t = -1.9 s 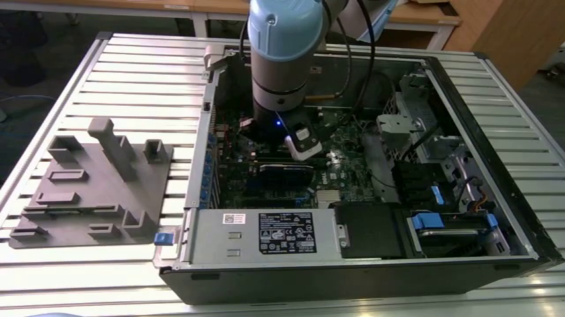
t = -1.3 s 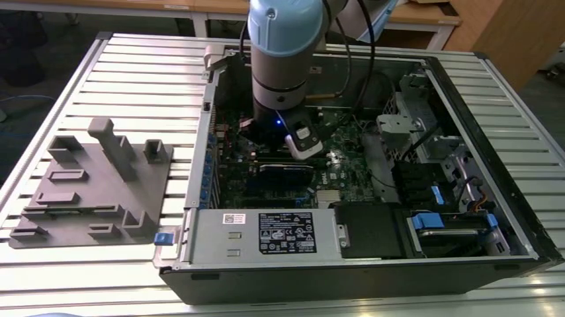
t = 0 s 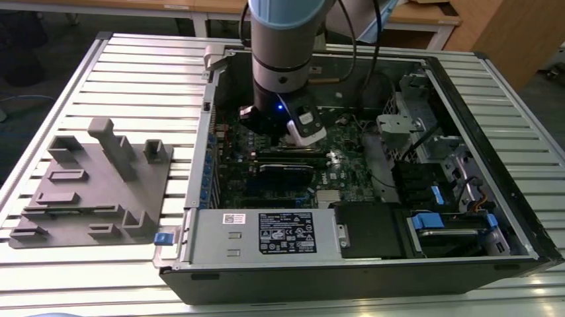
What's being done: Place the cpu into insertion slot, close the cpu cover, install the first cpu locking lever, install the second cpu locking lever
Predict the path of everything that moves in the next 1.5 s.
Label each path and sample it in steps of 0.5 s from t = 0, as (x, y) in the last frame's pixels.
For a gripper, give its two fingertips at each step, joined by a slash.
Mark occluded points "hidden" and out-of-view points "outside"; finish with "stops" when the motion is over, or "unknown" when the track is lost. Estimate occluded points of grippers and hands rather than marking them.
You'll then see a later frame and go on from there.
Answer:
gripper: (275, 148)/(275, 148) (279, 147)/(278, 147) (287, 146)/(286, 146) (295, 145)/(295, 145)

